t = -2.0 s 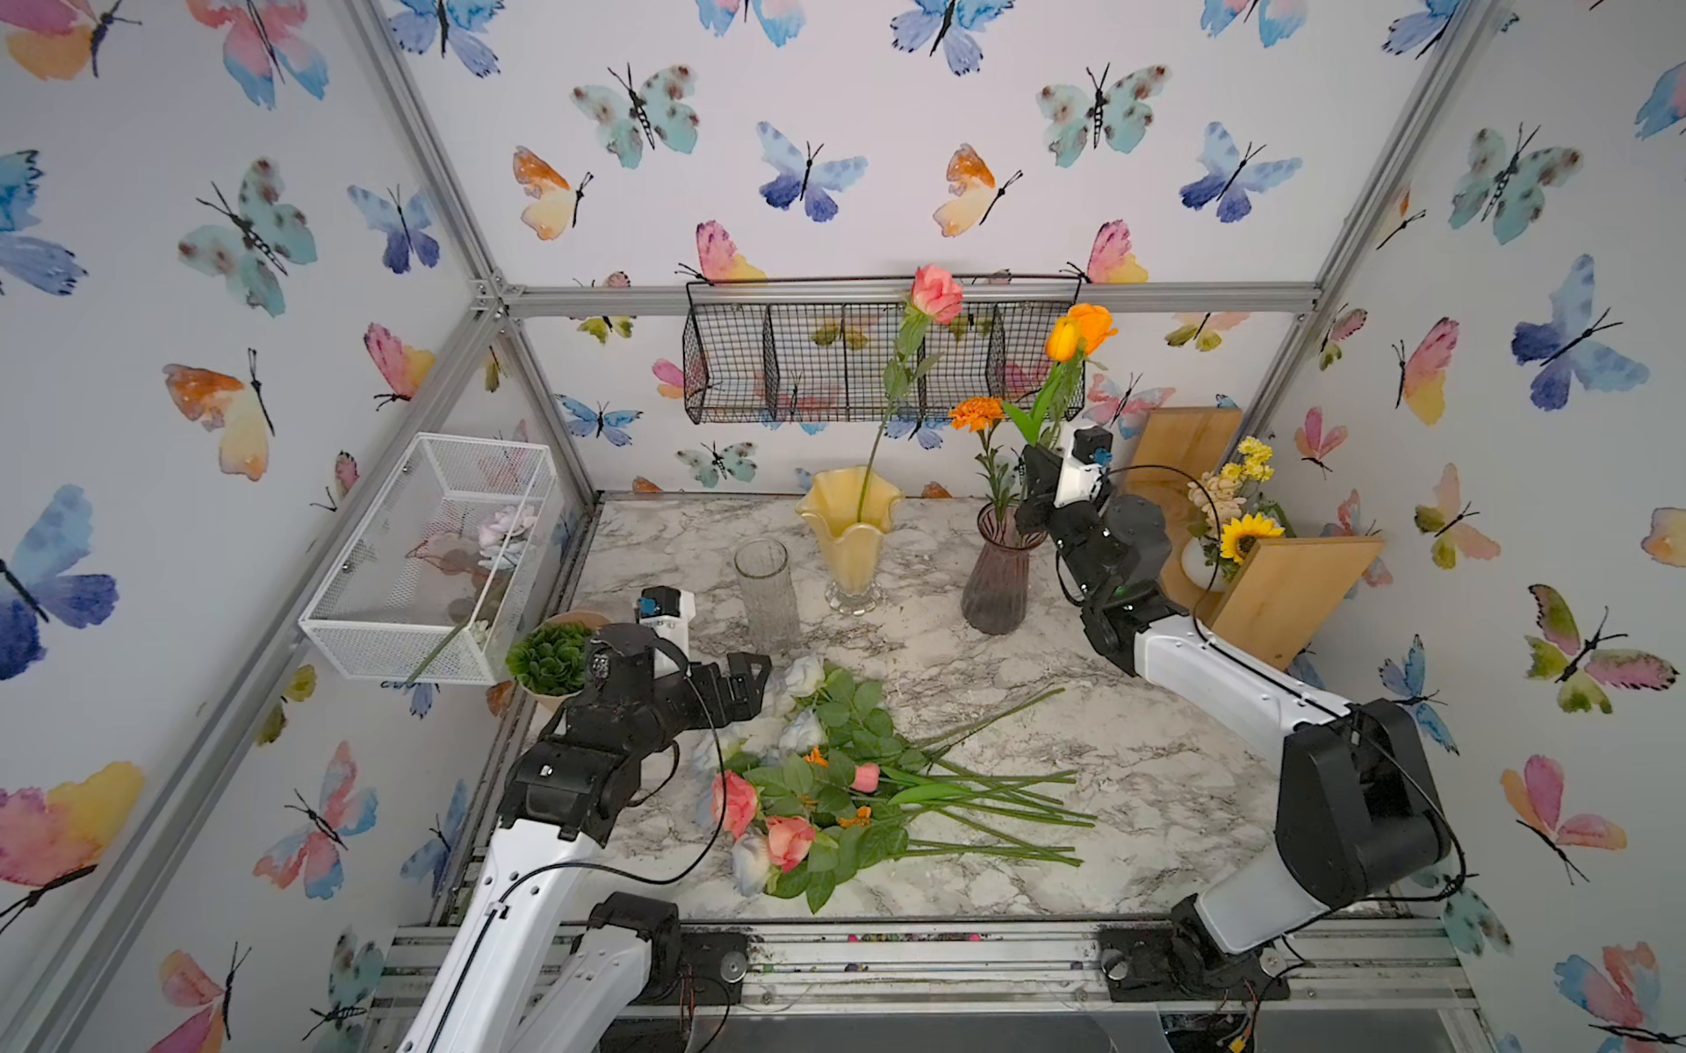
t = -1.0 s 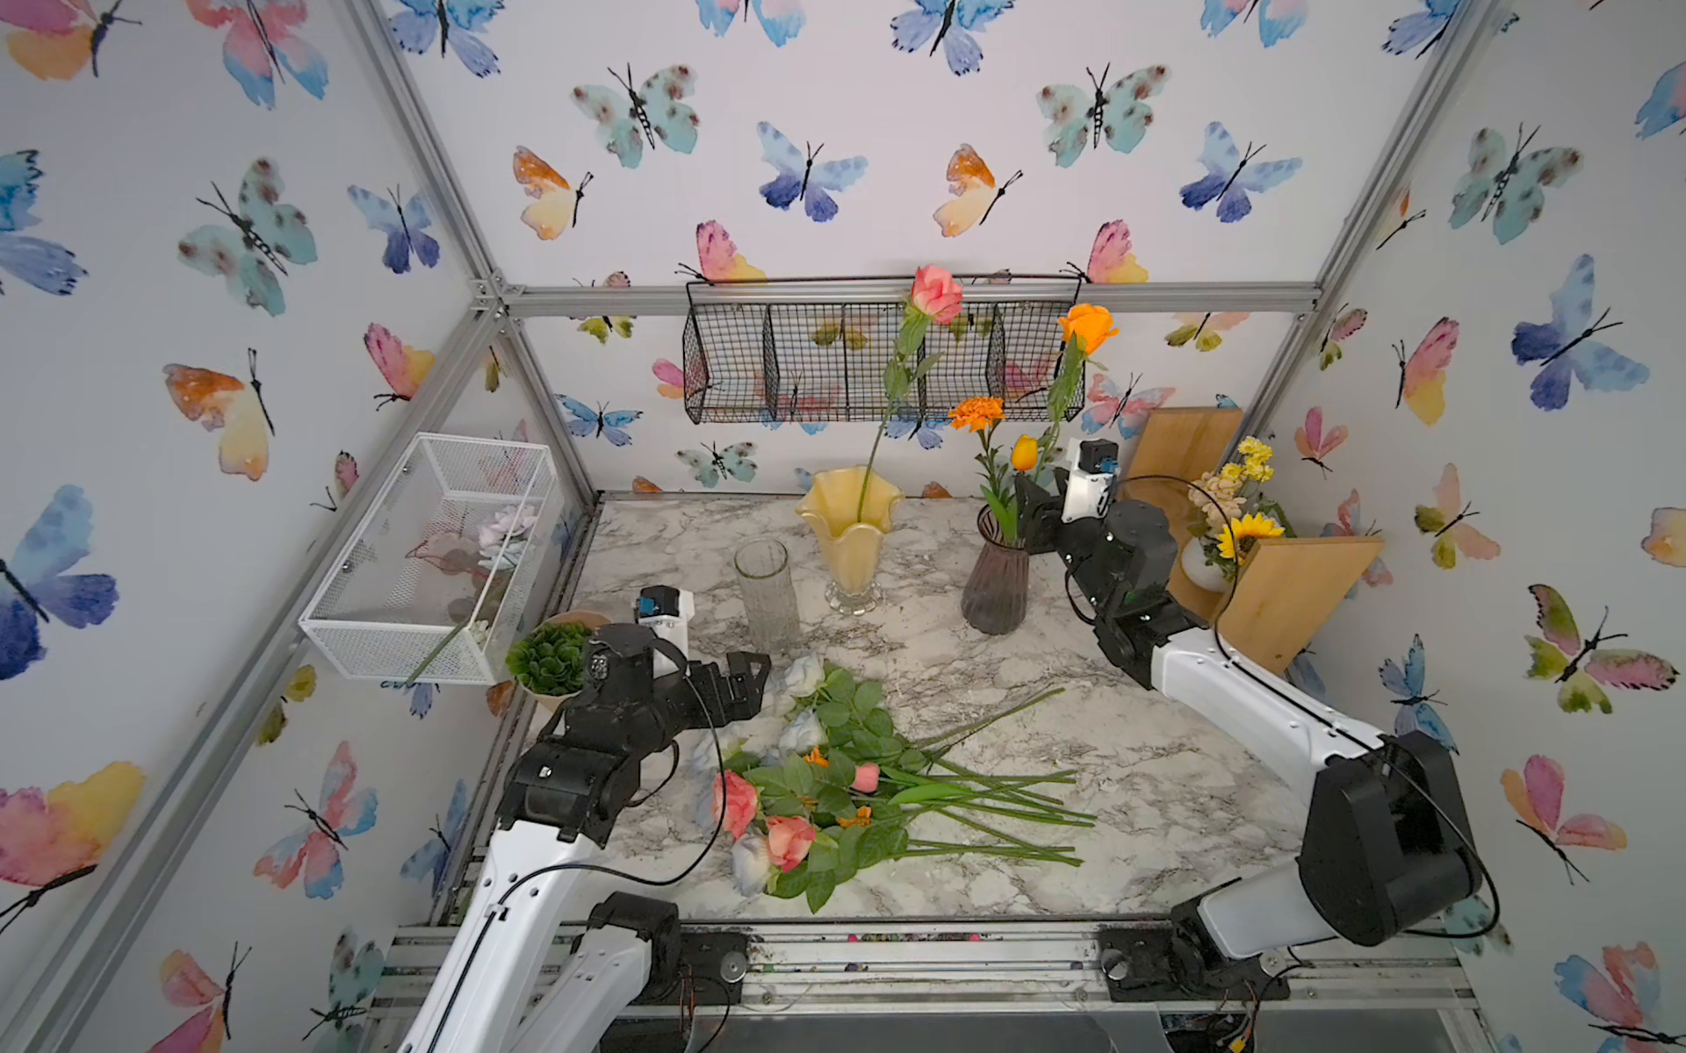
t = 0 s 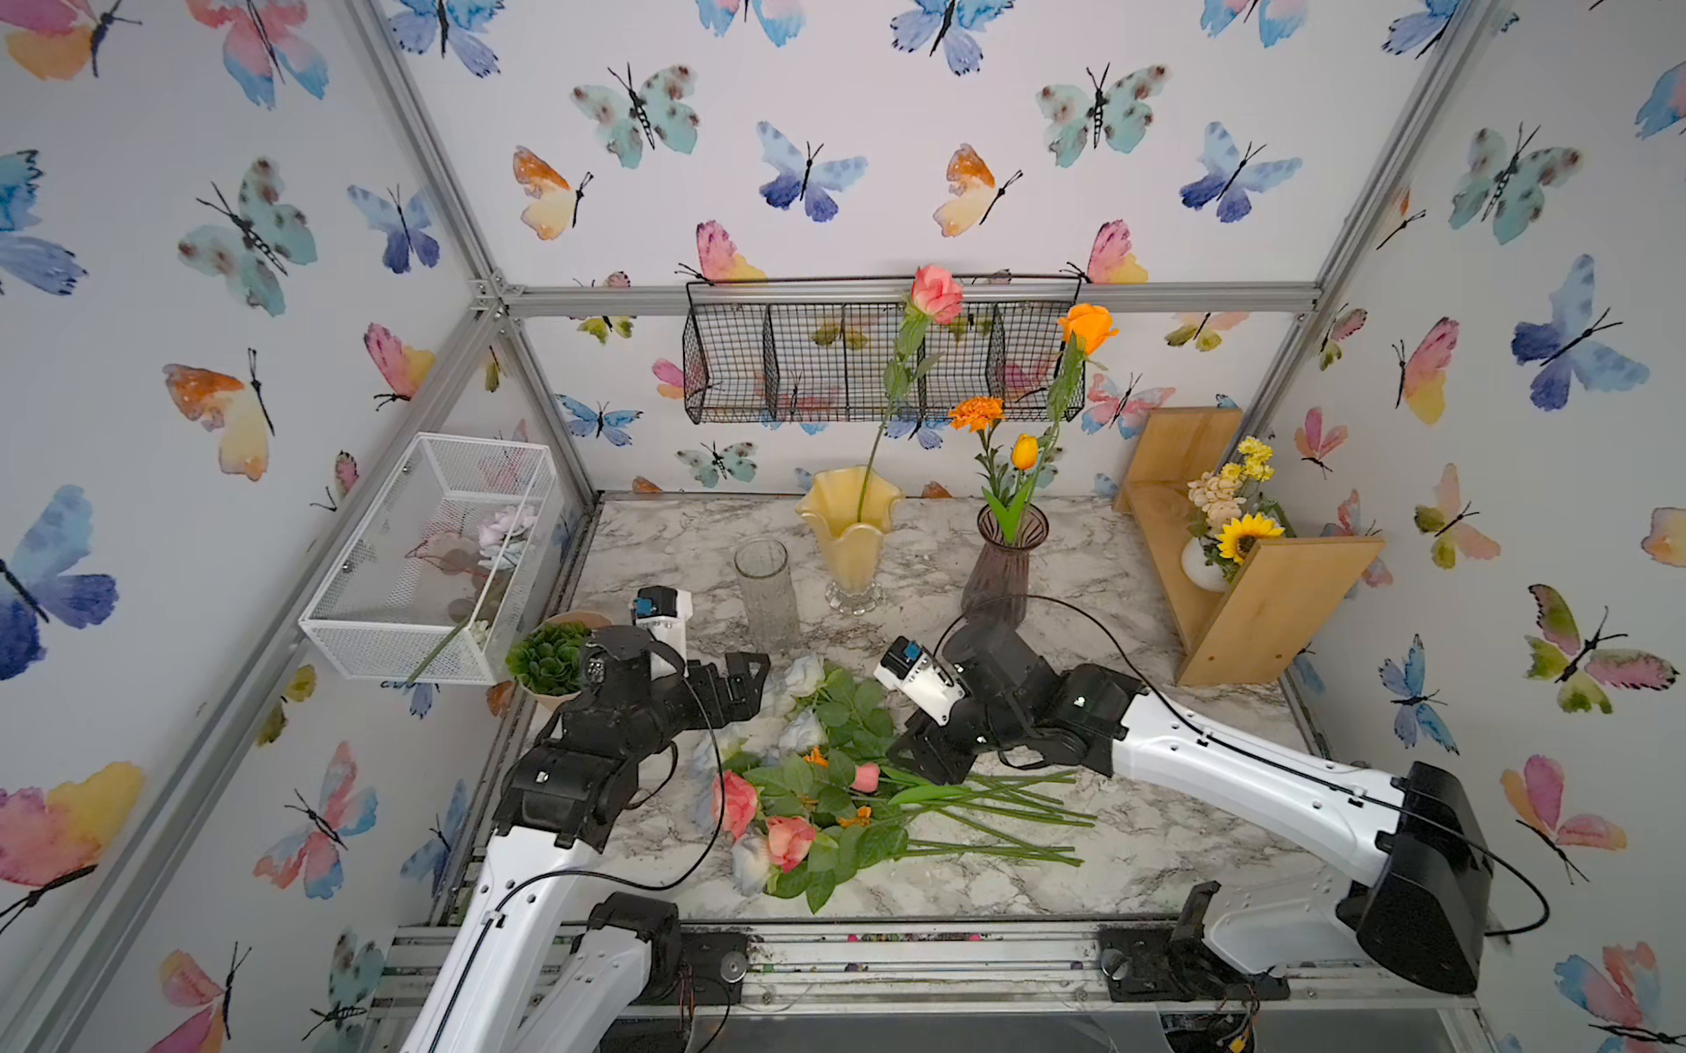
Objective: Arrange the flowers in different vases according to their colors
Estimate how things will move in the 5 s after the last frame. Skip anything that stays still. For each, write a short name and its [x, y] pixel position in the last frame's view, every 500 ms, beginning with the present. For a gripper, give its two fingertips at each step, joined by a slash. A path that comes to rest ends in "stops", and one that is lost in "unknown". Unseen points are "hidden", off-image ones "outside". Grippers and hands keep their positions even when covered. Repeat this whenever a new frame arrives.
pink rose: [848, 795] [848, 795] [848, 795] [848, 795] [848, 795] [848, 795] [848, 791] [848, 780] [843, 755] [850, 672] [861, 637]
small pink tulip: [940, 784] [940, 784] [940, 784] [940, 784] [940, 784] [940, 784] [939, 783] [938, 780] [933, 764] [928, 744] [919, 712]
robot's right gripper: [887, 759]/[906, 731] [881, 807]/[889, 781] [879, 802]/[884, 785] [878, 810]/[881, 791] [875, 803]/[878, 785] [874, 795]/[876, 782] [873, 795]/[875, 782] [873, 777]/[873, 773] [867, 748]/[867, 745] [877, 681]/[879, 678] [878, 655]/[879, 652]

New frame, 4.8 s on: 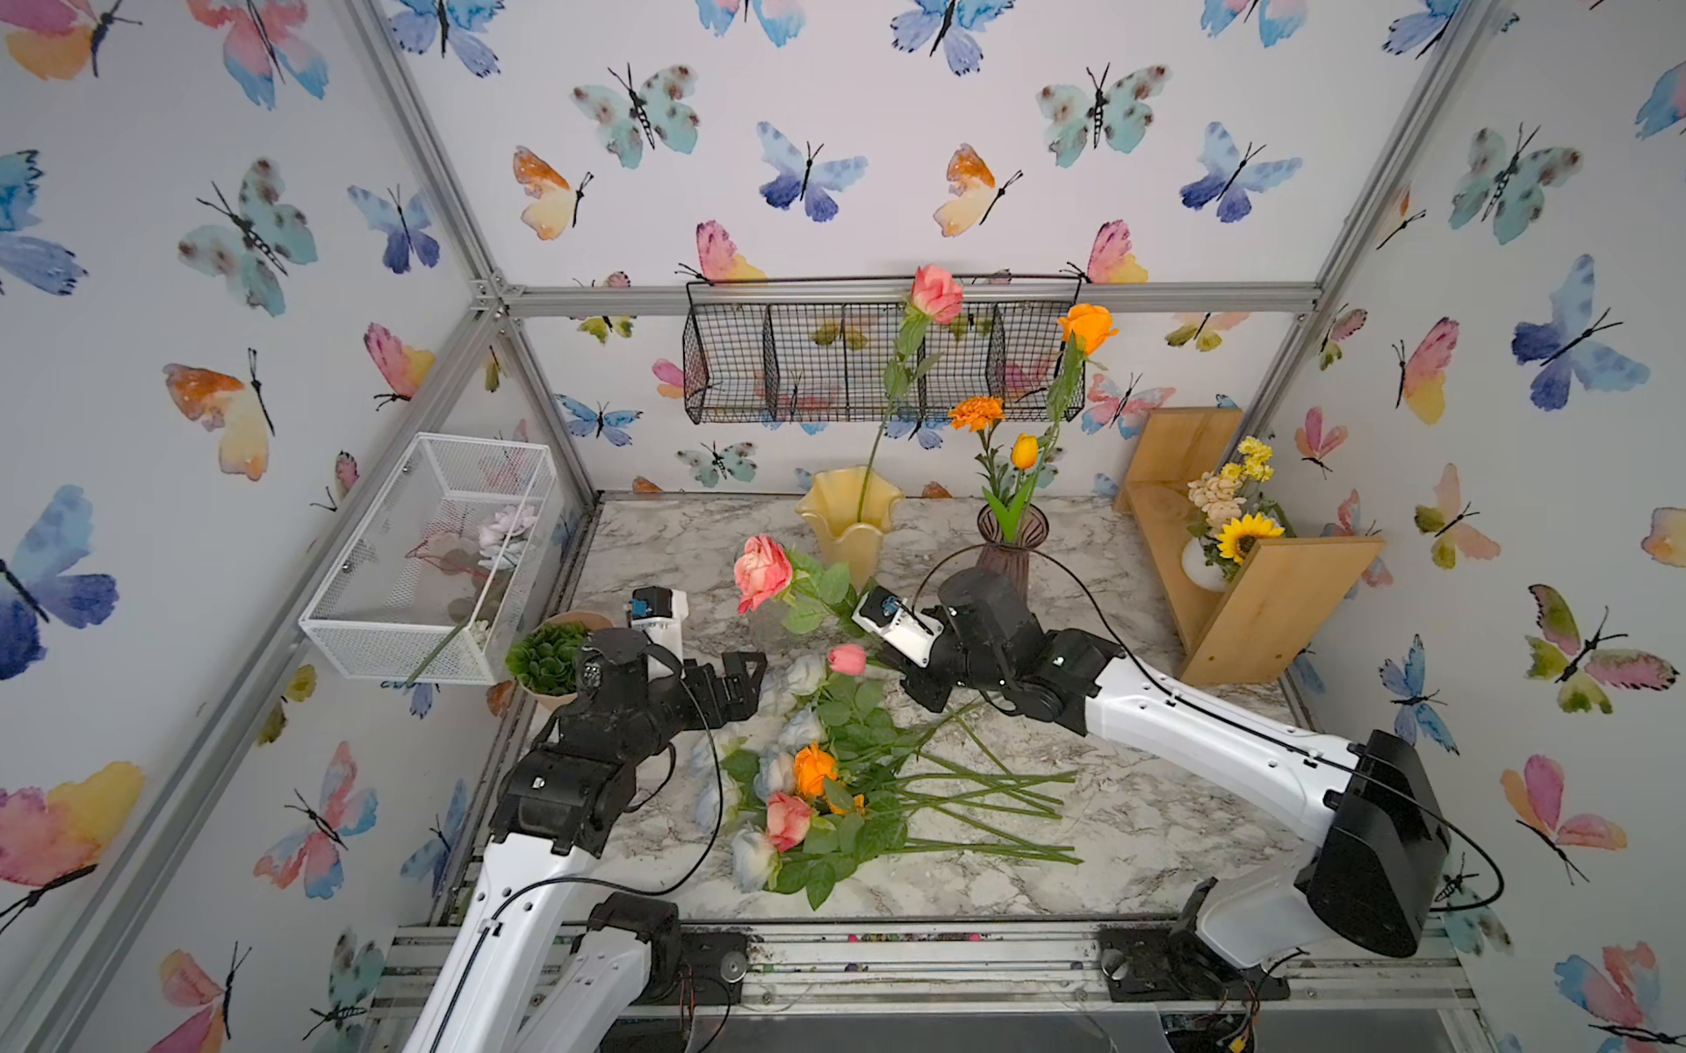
pink rose: [859, 627] [867, 658] [848, 719] [848, 719] [848, 719] [846, 713] [844, 702] [846, 666] [875, 598] [881, 439] [862, 278]
small pink tulip: [917, 708] [925, 719] [917, 753] stops
robot's right gripper: [879, 651]/[880, 649] [879, 681]/[880, 678] [873, 696]/[884, 673] [854, 711]/[863, 692] [846, 719]/[855, 699] [842, 712]/[848, 699] [842, 704]/[843, 701] [851, 661]/[853, 658] [899, 610]/[902, 607] [915, 460]/[918, 458] [877, 302]/[880, 301]

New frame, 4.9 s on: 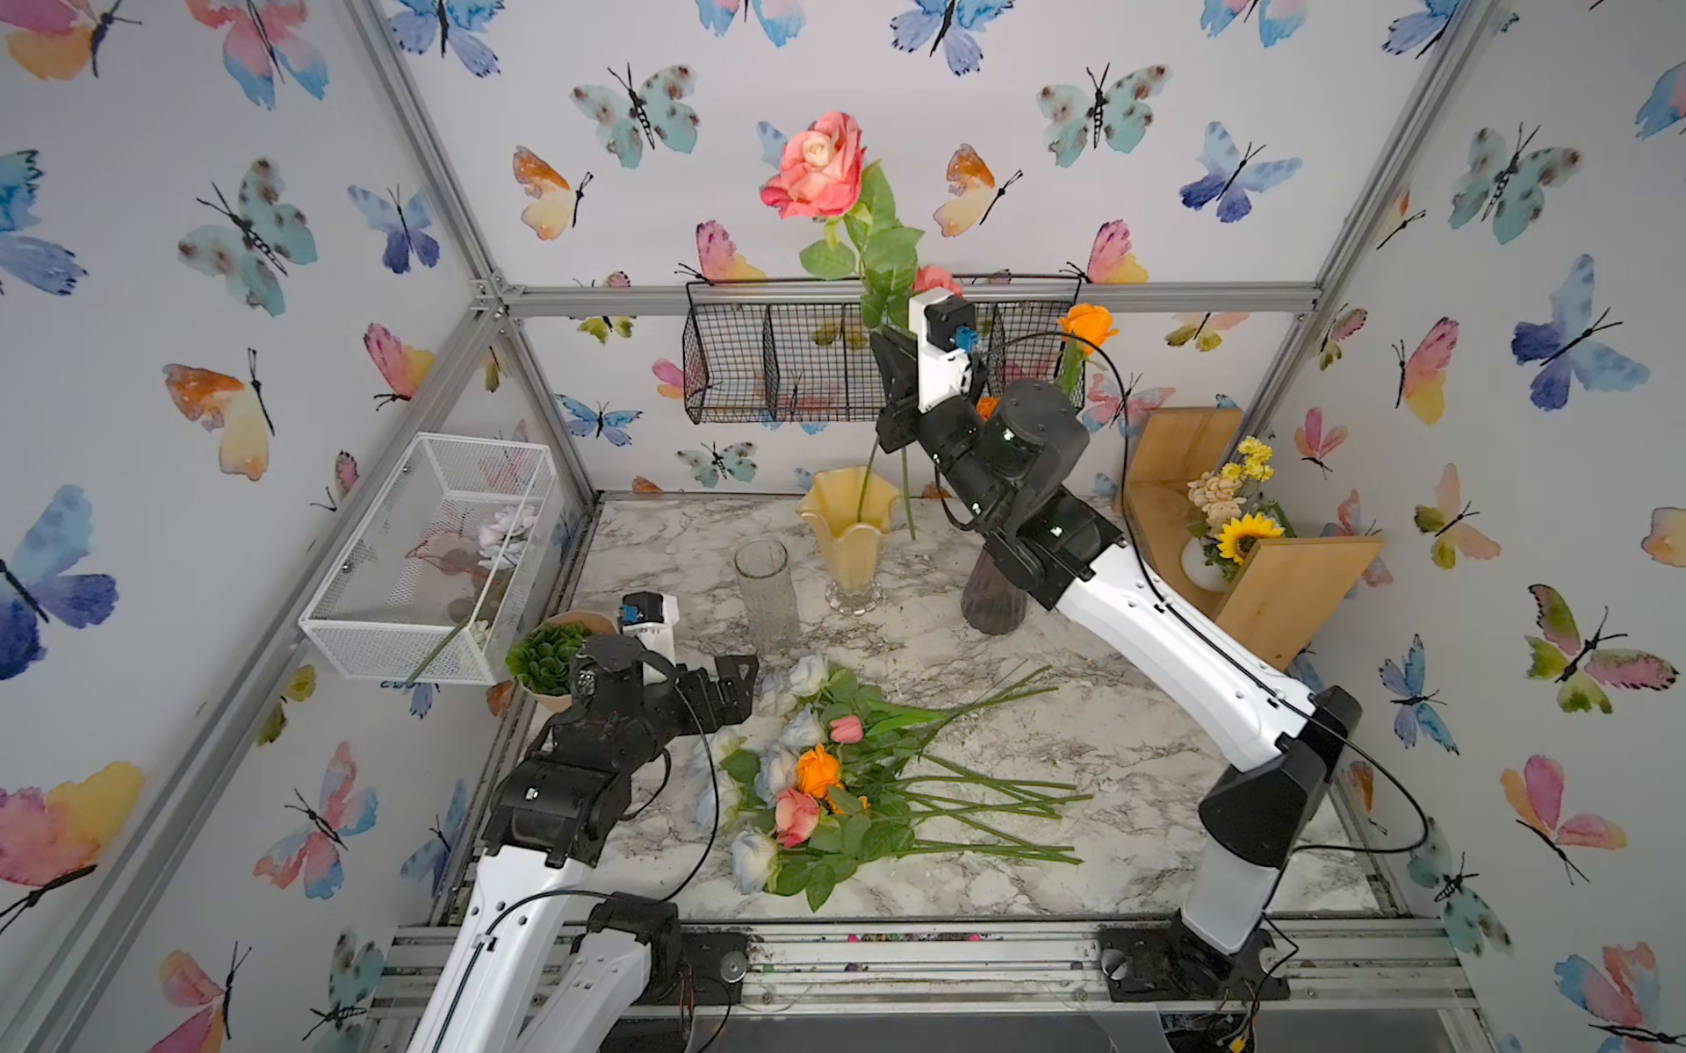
pink rose: [864, 269] [856, 317] [856, 374] [881, 406] [917, 400] [931, 403] stops
robot's right gripper: [883, 322]/[887, 320] [866, 300]/[868, 299] [854, 395]/[856, 394] [840, 422]/[881, 409] [883, 430]/[929, 422] [941, 631]/[978, 623] [918, 760]/[944, 740] [905, 830]/[925, 804] [913, 849]/[924, 814] [907, 834]/[912, 806] [902, 830]/[904, 810]

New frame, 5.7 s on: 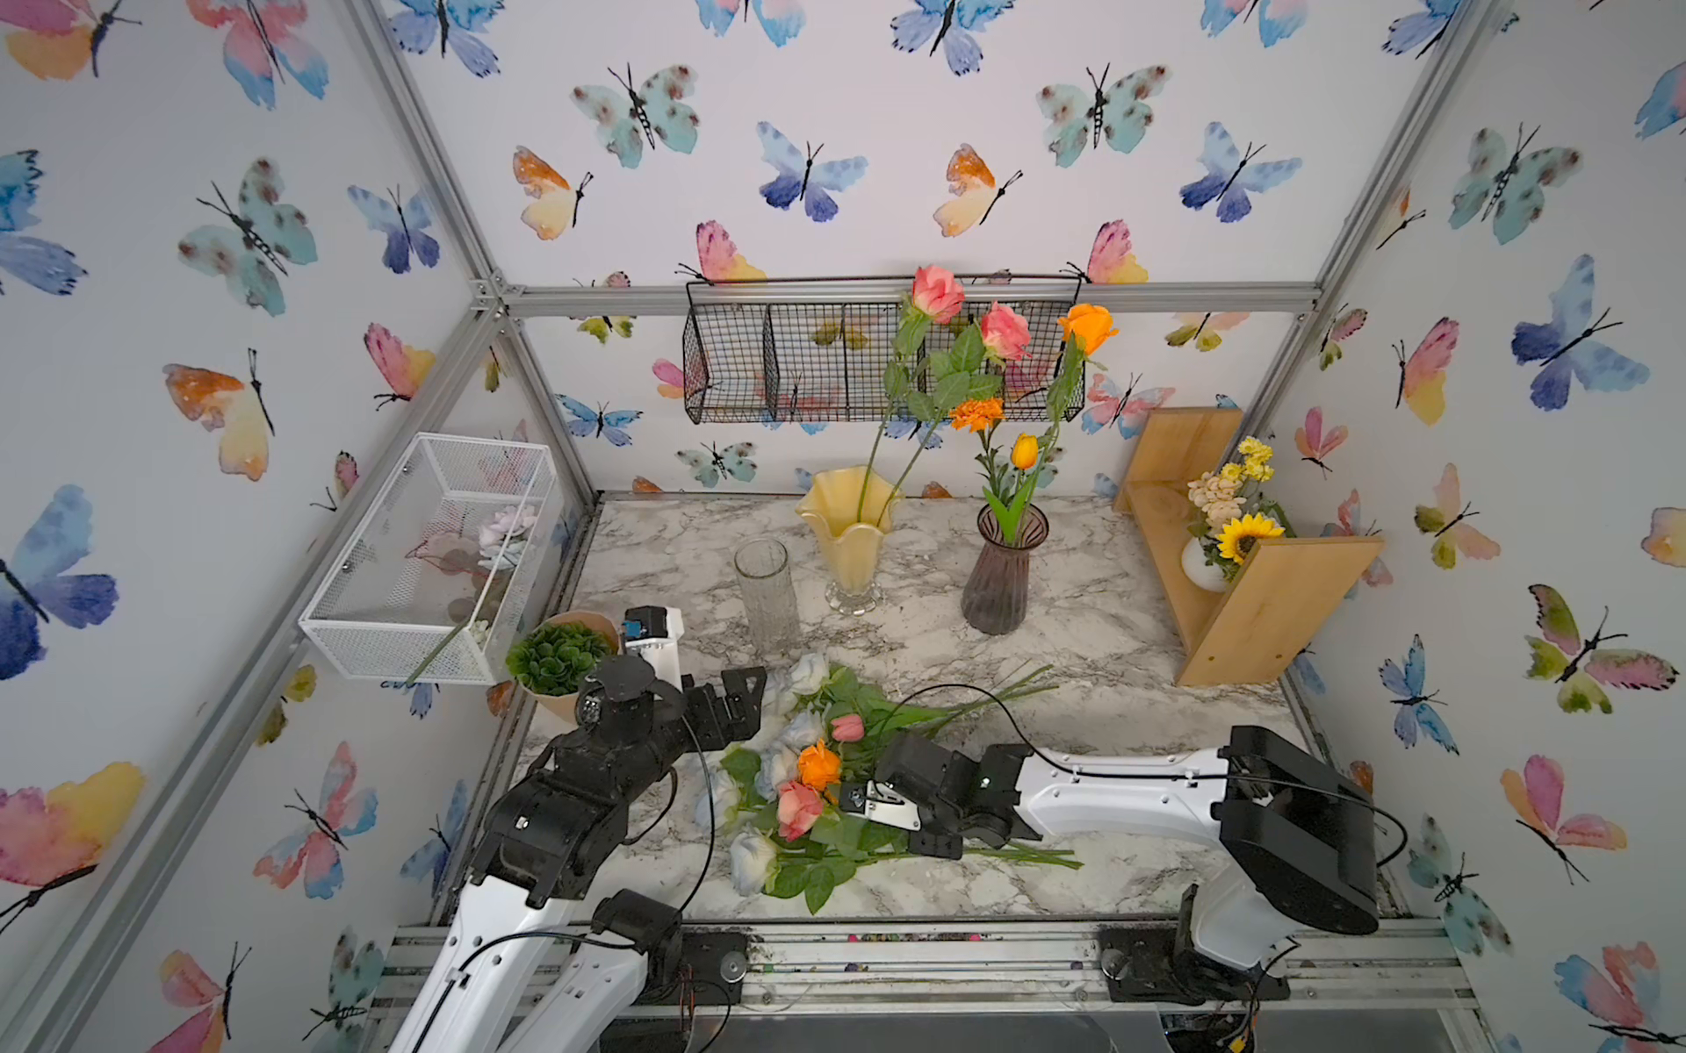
peach-pink rose: [890, 803] [900, 764] [917, 697] [914, 545] [896, 397] [875, 352] [869, 396] [876, 427] [885, 442] stops
robot's left gripper: [694, 681]/[765, 673] [693, 681]/[765, 673] [707, 677]/[775, 672] [720, 649]/[785, 649] [741, 668]/[805, 671] stops
robot's right gripper: [906, 812]/[907, 809] [915, 770]/[915, 767] [928, 704]/[929, 702] [922, 582]/[924, 581] [899, 413]/[901, 412] [863, 319]/[865, 318] [856, 388]/[858, 387] [843, 429]/[881, 414] [868, 433]/[915, 418] [926, 526]/[968, 509] [952, 667]/[982, 643]

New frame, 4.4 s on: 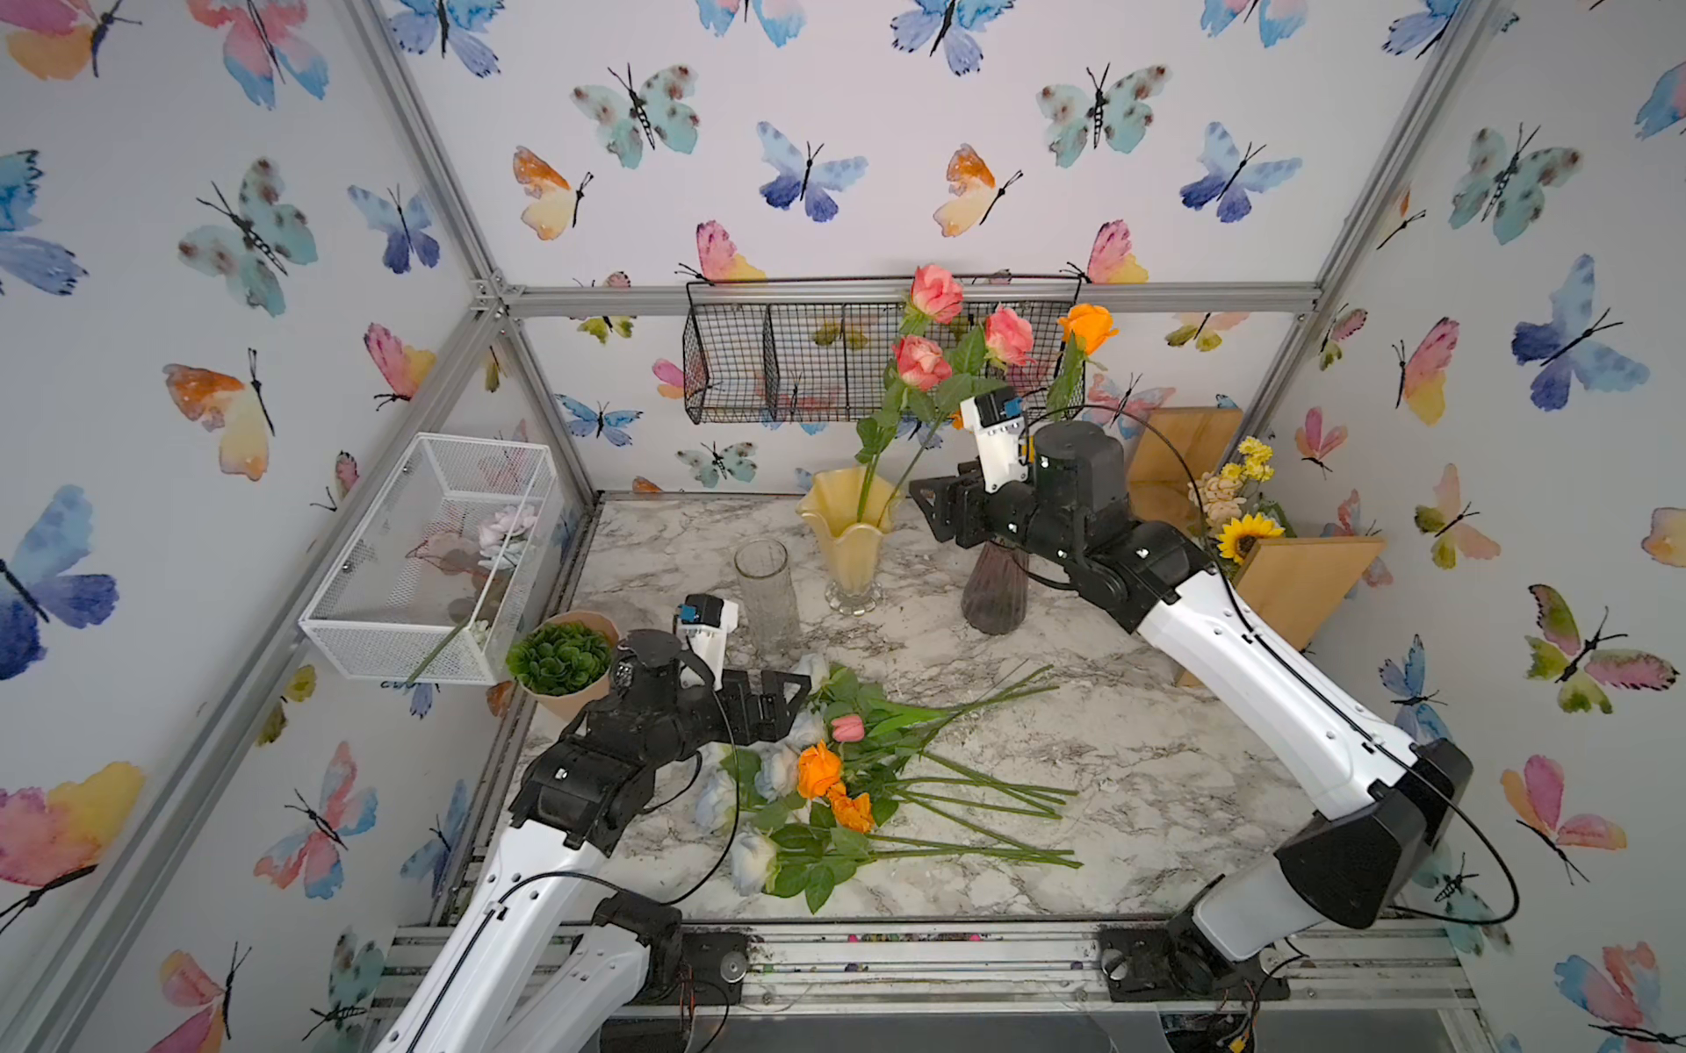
orange marigold: [917, 756] [917, 756] [917, 756] [917, 756] [916, 753] [913, 746] [918, 749] [919, 750] [919, 750] [906, 729] [893, 707]
robot's right gripper: [915, 487]/[961, 472] [951, 645]/[983, 624] [928, 736]/[938, 702] [937, 738]/[944, 708] [933, 744]/[940, 716] [928, 720]/[929, 717] [921, 694]/[922, 691] [937, 731]/[944, 702] [927, 730]/[932, 701] [915, 726]/[918, 704] [912, 709]/[912, 707]

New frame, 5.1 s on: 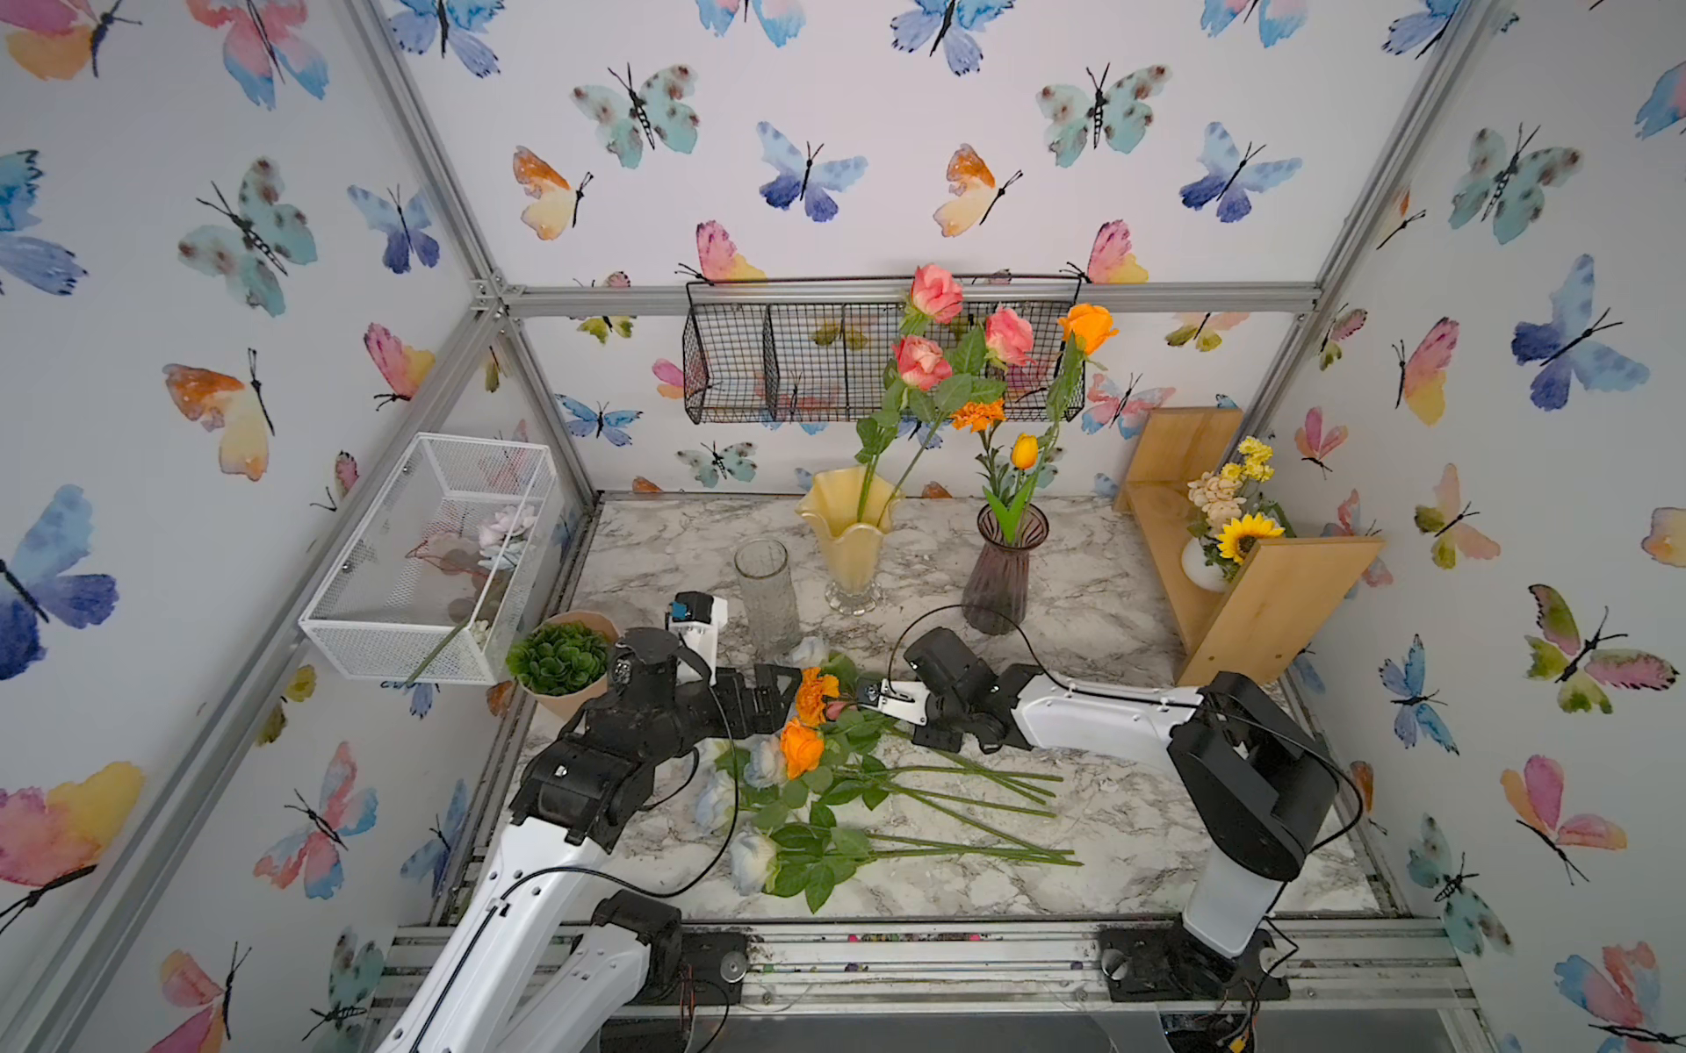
orange marigold: [890, 703] [875, 669] [885, 619] [948, 512] [1021, 407] [1042, 430] [1037, 465] [1015, 492] [1020, 489] [1035, 484] [1051, 479]
orange rose: [877, 721] [866, 693] stops
robot's right gripper: [910, 703]/[911, 702] [893, 666]/[894, 664] [885, 650]/[886, 648] [934, 524]/[935, 522] [1021, 406]/[1024, 405] [1046, 441]/[1048, 440] [1022, 487]/[1040, 485] [1021, 480]/[1063, 477] [1008, 550]/[1033, 549] [876, 678]/[898, 666] [836, 710]/[854, 692]

